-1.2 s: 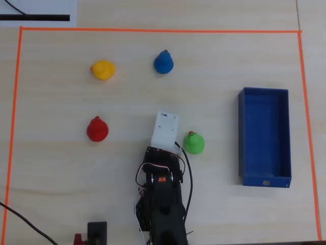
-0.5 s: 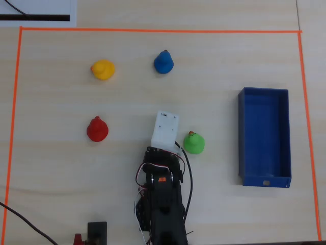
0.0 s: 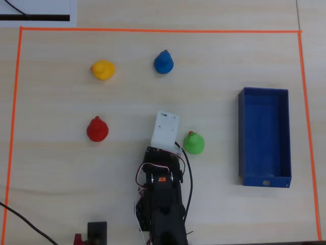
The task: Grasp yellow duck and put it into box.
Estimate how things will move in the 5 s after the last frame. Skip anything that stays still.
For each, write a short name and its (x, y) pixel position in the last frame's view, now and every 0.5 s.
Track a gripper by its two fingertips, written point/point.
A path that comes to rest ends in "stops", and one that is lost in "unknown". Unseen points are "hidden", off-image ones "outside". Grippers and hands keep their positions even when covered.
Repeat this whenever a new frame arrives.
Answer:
gripper: (158, 151)/(158, 151) (159, 151)/(159, 151) (155, 127)/(131, 120) (126, 96)/(98, 84) (113, 84)/(85, 72) (107, 80)/(82, 68) (107, 73)/(81, 62) (105, 68)/(100, 66) (119, 66)/(116, 64) (272, 67)/(270, 65) (289, 127)/(287, 124)

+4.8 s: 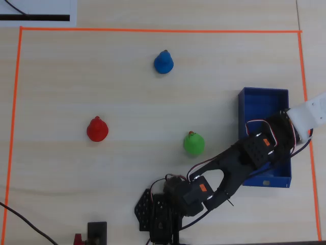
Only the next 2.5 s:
gripper: (299, 116)/(298, 113) (271, 132)/(270, 130) (265, 126)/(251, 104) (182, 124)/(182, 124) (161, 147)/(161, 147) (161, 151)/(161, 151)

